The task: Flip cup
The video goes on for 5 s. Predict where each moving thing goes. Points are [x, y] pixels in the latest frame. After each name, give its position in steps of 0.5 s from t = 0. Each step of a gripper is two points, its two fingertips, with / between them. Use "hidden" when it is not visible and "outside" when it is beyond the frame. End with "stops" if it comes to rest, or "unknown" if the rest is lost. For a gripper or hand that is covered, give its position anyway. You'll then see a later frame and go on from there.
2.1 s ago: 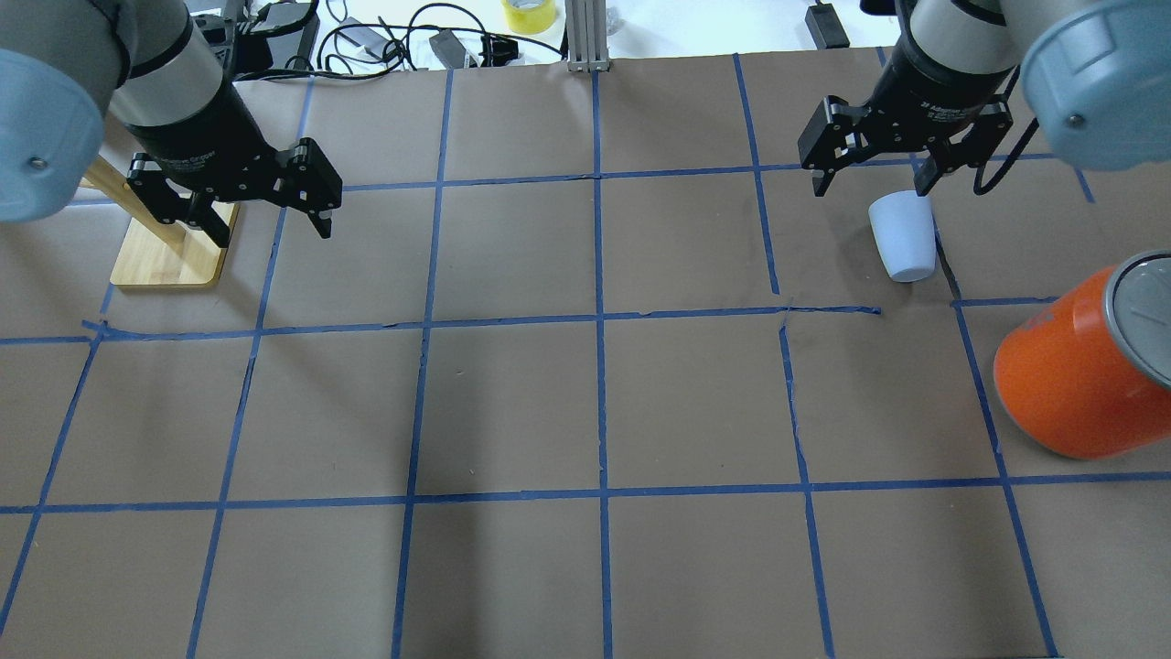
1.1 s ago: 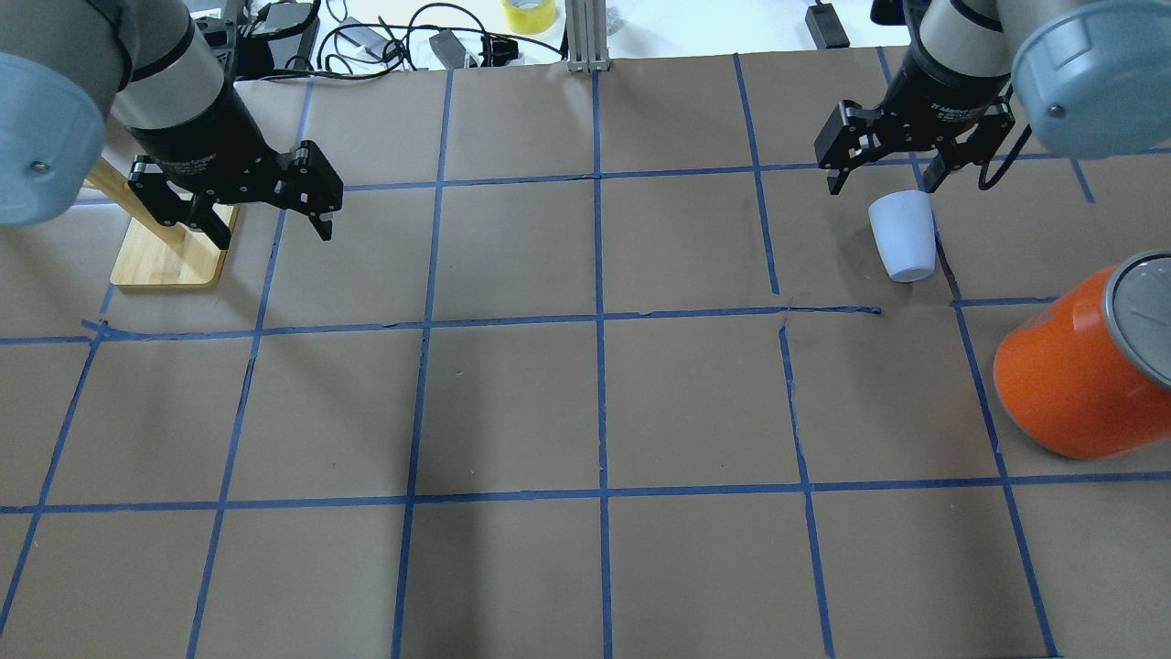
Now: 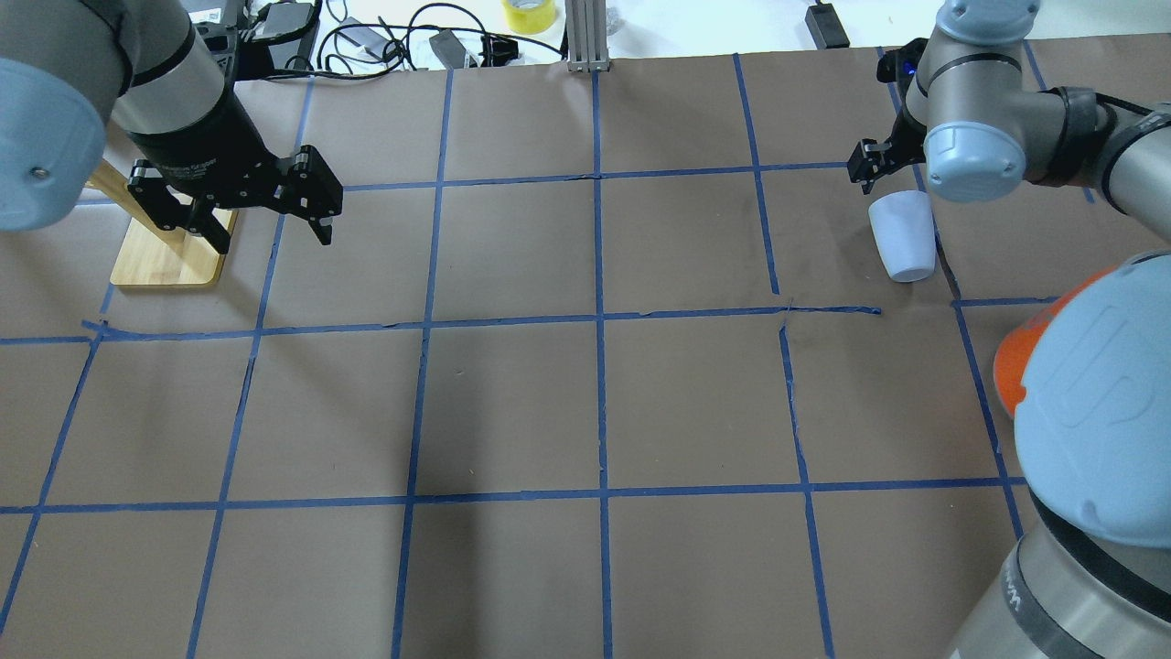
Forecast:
pale blue cup: [904, 236] [904, 236] [904, 236] [904, 236] [904, 236] [904, 236] [905, 235] [888, 219] [841, 182] [758, 183] [677, 193]
robot's right gripper: [868, 188]/[935, 178] [881, 192]/[946, 183] [868, 193]/[932, 188] [866, 203]/[929, 199] [866, 208]/[929, 206] [863, 218]/[925, 216] [867, 221]/[921, 219] [872, 195]/[929, 192] [802, 167]/[859, 153] [713, 179]/[759, 145] [620, 202]/[652, 152]

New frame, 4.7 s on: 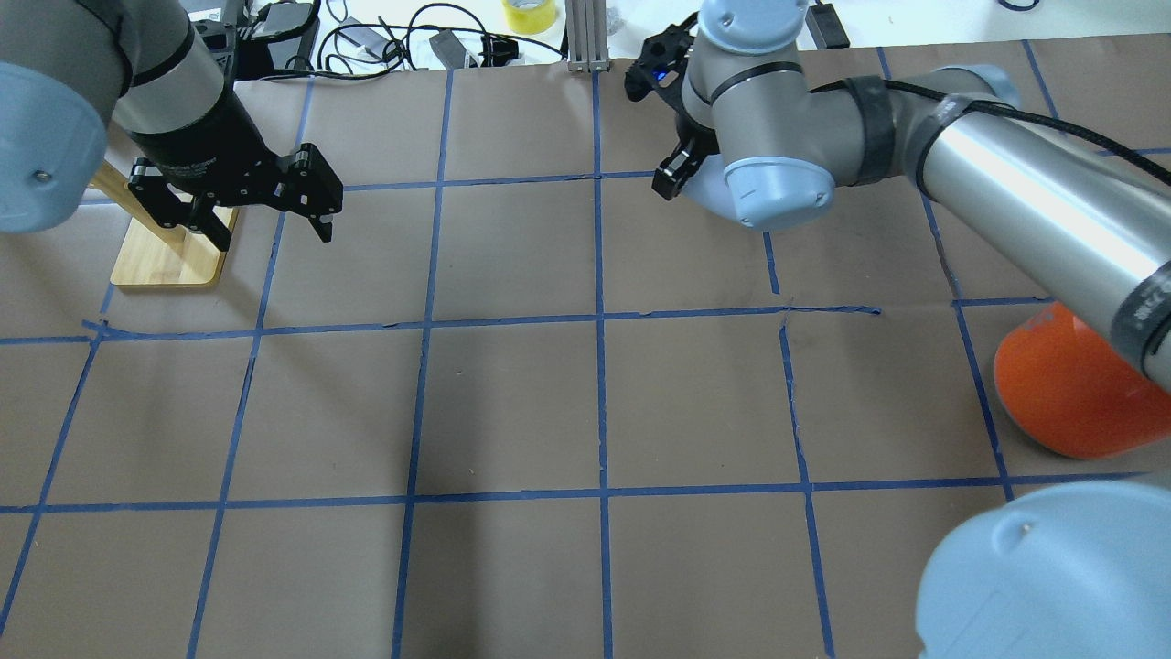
pale blue cup: [715, 187] [651, 197] hidden hidden hidden hidden [534, 286] stops
robot's left gripper: [231, 244]/[325, 235] [229, 241]/[323, 231] [201, 231]/[295, 218] [189, 237]/[283, 220] [187, 238]/[281, 221] [186, 241]/[281, 225] [187, 249]/[282, 232] [184, 256]/[278, 240] [229, 249]/[313, 226] [349, 225]/[409, 196] [431, 241]/[481, 216]
robot's right gripper: [676, 189]/[715, 147] [597, 211]/[624, 159] [554, 251]/[572, 195] [529, 282]/[536, 226] [532, 309]/[537, 253] [529, 314]/[535, 258] [521, 325]/[528, 263] [520, 320]/[527, 256] [537, 262]/[549, 194] [684, 156]/[717, 91] [819, 126]/[877, 75]

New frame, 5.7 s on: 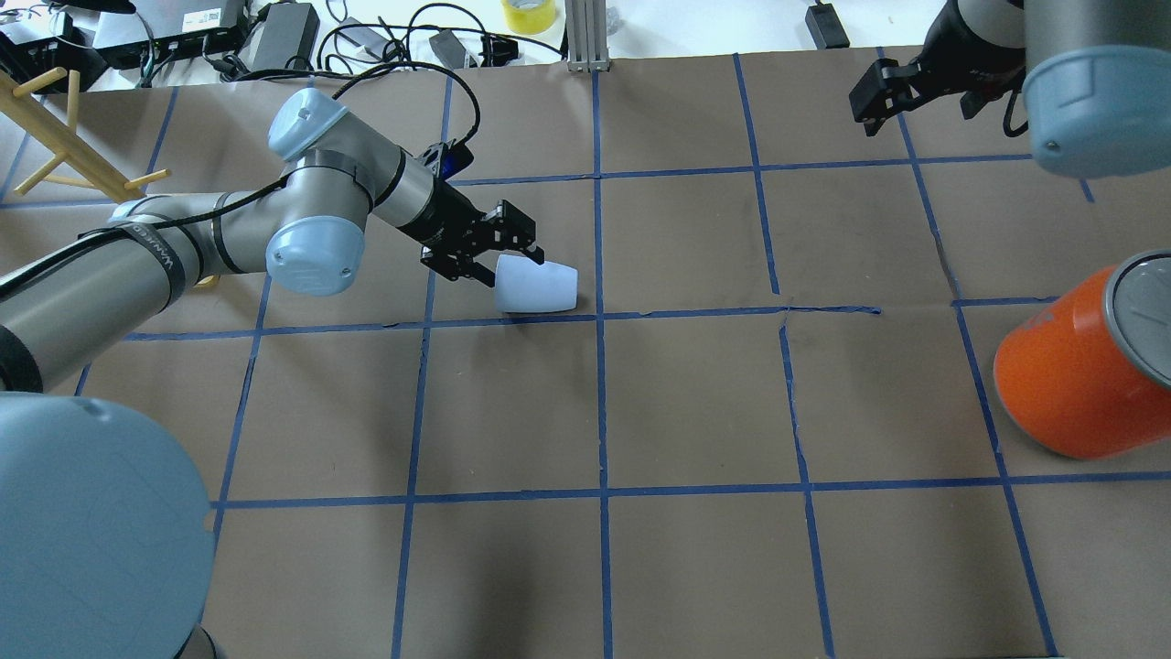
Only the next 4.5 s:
pale blue cup: [534, 286] [538, 289] [525, 275] [462, 246] [402, 225] [344, 205] [351, 215] stops
robot's left gripper: [492, 280]/[540, 257] [516, 297]/[551, 279] [520, 260]/[532, 253] [477, 225]/[480, 224] [395, 188]/[399, 188] [365, 197]/[368, 197] [365, 212]/[383, 213] [327, 200]/[388, 203] [258, 193]/[341, 196] [222, 202]/[315, 201]
robot's right gripper: [870, 127]/[959, 111] [875, 155]/[972, 161] [876, 162]/[974, 172] [880, 155]/[980, 166] [840, 160]/[943, 165] [804, 173]/[906, 173] [804, 177]/[905, 177] [803, 182]/[904, 182] stops

